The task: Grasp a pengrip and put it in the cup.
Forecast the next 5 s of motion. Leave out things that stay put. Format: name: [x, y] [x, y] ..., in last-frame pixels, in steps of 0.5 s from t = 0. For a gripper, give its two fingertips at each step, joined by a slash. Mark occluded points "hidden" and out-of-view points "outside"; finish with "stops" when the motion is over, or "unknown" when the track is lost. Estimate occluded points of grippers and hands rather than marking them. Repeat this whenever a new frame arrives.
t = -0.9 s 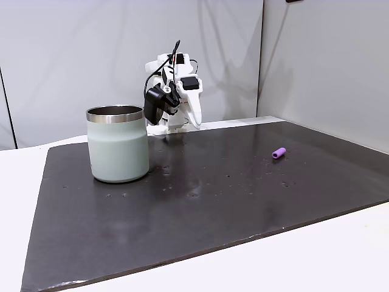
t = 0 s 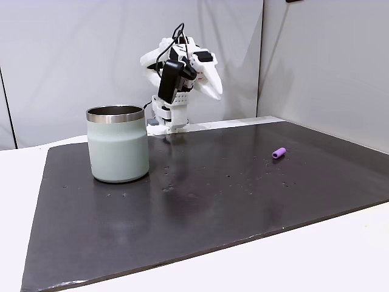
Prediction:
purple pen grip: [279, 153] [279, 153] [279, 153] [279, 153] [279, 153] [279, 153] [280, 153] [278, 153] [264, 145] [212, 103] [157, 82]
white robot gripper: [221, 94]/[219, 99] [258, 63]/[257, 69] [294, 68]/[292, 74] [303, 96]/[298, 100] [312, 123]/[305, 127] [299, 133]/[280, 132] [288, 149]/[271, 145] [282, 156]/[270, 152] [267, 150]/[260, 146] [213, 107]/[210, 104] [155, 84]/[157, 83]

